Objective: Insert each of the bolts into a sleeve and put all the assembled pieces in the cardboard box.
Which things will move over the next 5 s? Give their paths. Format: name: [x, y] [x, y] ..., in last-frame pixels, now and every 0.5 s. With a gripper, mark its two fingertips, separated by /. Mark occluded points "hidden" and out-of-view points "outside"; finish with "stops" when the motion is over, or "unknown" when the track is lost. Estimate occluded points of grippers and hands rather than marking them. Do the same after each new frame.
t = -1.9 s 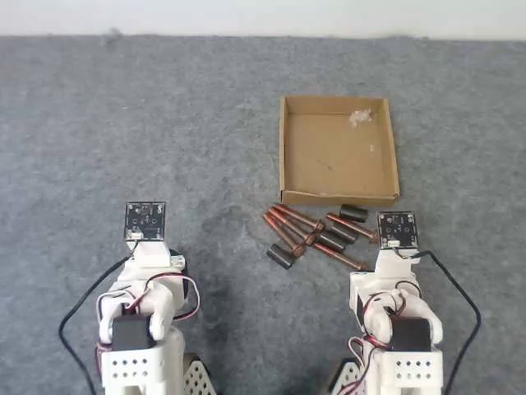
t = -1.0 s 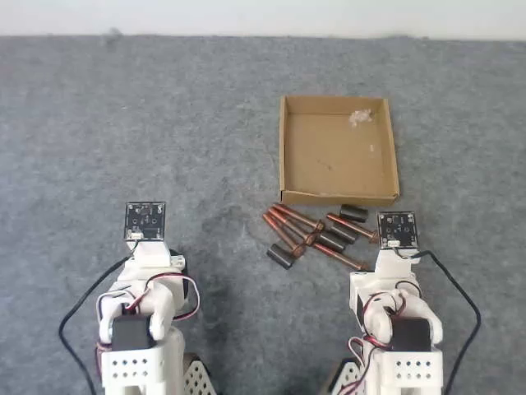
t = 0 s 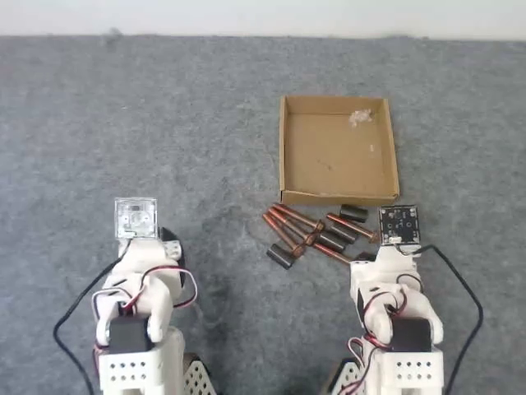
cardboard box: [338, 151] [338, 151] [338, 151] [338, 151] [338, 151] [338, 151] [338, 151] [311, 149] [303, 150] stops
left gripper: [155, 229]/[163, 228] [162, 207]/[179, 206] [165, 210]/[190, 208] [174, 221]/[197, 214] stops
right gripper: [364, 253]/[382, 253] [367, 256]/[385, 250] [372, 254]/[389, 249] [380, 250]/[395, 248] [386, 234]/[403, 232] [388, 199]/[407, 196] [384, 174]/[402, 173] [359, 171]/[371, 169] [353, 171]/[362, 169] stops

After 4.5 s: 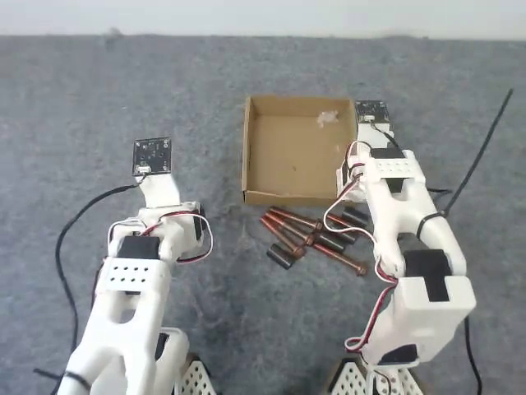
copper bolt: [341, 258] [341, 258] [341, 258] [341, 258] [341, 258] [341, 258] [341, 258] [341, 258] [340, 261] [332, 269] [326, 275]
copper bolt: [353, 227] [353, 227] [353, 227] [353, 227] [353, 227] [353, 227] [353, 227] [353, 227] [352, 230] [349, 235] [346, 238]
black sleeve: [331, 242] [331, 242] [331, 242] [331, 242] [331, 242] [331, 242] [331, 242] [331, 242] [331, 243] [328, 247] [324, 250]
black sleeve: [344, 233] [344, 233] [344, 233] [344, 233] [344, 233] [344, 233] [344, 233] [344, 233] [343, 235] [339, 239] [334, 243]
right gripper: [352, 171]/[361, 170] [352, 169]/[361, 168] [352, 166]/[362, 165] [356, 166]/[370, 164] [360, 183]/[380, 178] [357, 214]/[375, 204] [351, 224]/[367, 210] [350, 223]/[365, 210] [353, 226]/[364, 213] [352, 230]/[362, 218] [362, 229]/[372, 219]

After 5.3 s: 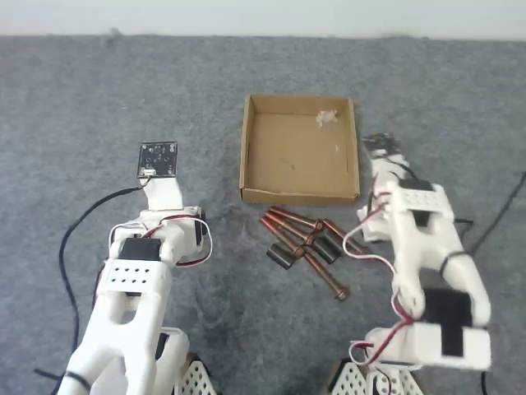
left gripper: [176, 219]/[201, 216] [209, 217]/[233, 221] [265, 262]/[267, 286] [289, 263]/[286, 288] [306, 262]/[300, 286] [323, 260]/[314, 284] [326, 264]/[317, 286] [329, 269]/[320, 288] [331, 272]/[323, 289] [330, 272]/[325, 286] [329, 272]/[327, 283]
right gripper: [379, 225]/[391, 217] [417, 225]/[431, 226] [422, 225]/[436, 227] [422, 225]/[436, 227] [423, 225]/[437, 228] [424, 225]/[438, 228] [424, 225]/[438, 228] [424, 225]/[438, 228] [425, 225]/[438, 228] [427, 224]/[440, 228] [429, 223]/[442, 228]

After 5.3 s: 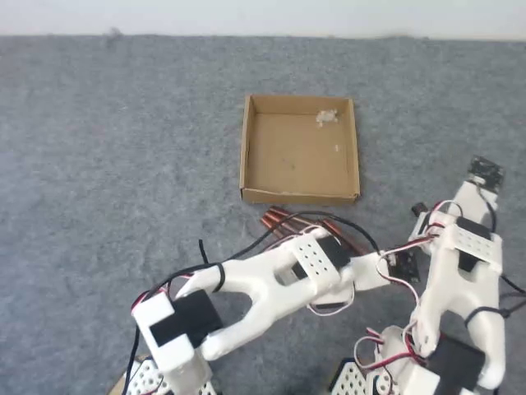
copper bolt: [346, 238] [346, 237] [351, 230] [357, 222] [358, 222] [358, 222] [358, 222] hidden hidden hidden [358, 222]
black sleeve: hidden hidden hidden hidden hidden hidden [409, 186] [372, 176] [344, 154] [330, 159] [309, 181]
left gripper: [329, 272]/[328, 281] [326, 267]/[326, 276] [317, 246]/[321, 254] [310, 225]/[315, 232] [281, 189]/[289, 195] [243, 166]/[251, 170] [208, 165]/[218, 167] [195, 165]/[205, 165] [193, 164]/[203, 164] stops
right gripper: [430, 222]/[443, 228] [436, 222]/[448, 230] [439, 222]/[450, 231] [439, 222]/[450, 231] [438, 222]/[450, 231] [427, 212]/[440, 219] [408, 195]/[423, 198] [364, 176]/[380, 176] [335, 155]/[353, 153] [321, 159]/[338, 156] [301, 182]/[317, 178]

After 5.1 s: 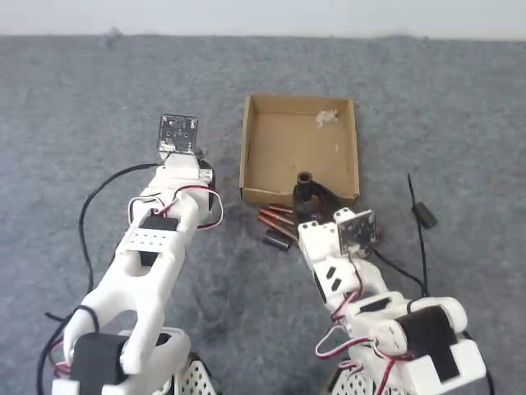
copper bolt: [197, 167] [197, 164] [193, 150] [211, 151] [258, 175] [273, 179] [277, 181] [272, 180] [271, 184] [269, 179] [270, 169]
black sleeve: [305, 186] [296, 195] [289, 204] [289, 206] [289, 205] [289, 205] [286, 205] [281, 206] stops
left gripper: [192, 161]/[202, 161] [192, 158]/[202, 157] [187, 141]/[198, 138] [205, 142]/[216, 137] [253, 166]/[265, 165] [268, 170]/[281, 171] [272, 172]/[284, 173] [266, 172]/[279, 172] [265, 177]/[278, 177] [263, 171]/[276, 171] [265, 160]/[278, 160]
right gripper: [297, 187]/[313, 183] [287, 197]/[304, 193] [281, 207]/[298, 202] [281, 208]/[298, 203] [281, 207]/[298, 202] [281, 207]/[298, 202] [278, 208]/[295, 203] [273, 210]/[290, 204] stops

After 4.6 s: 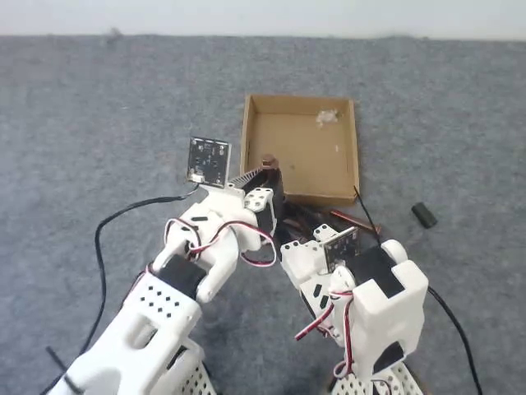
copper bolt: [268, 177] [270, 167] [263, 162] [265, 167] [267, 169] [269, 169] [272, 169] [273, 174] [274, 189] [275, 199] [280, 210]
left gripper: [262, 169]/[275, 169] [265, 158]/[279, 158] [258, 152]/[271, 151] [259, 156]/[272, 156] [261, 160]/[274, 160] [264, 160]/[277, 160] [266, 160]/[279, 160] [267, 164]/[280, 166] [268, 180]/[281, 183] [268, 191]/[281, 195] [261, 197]/[286, 217]

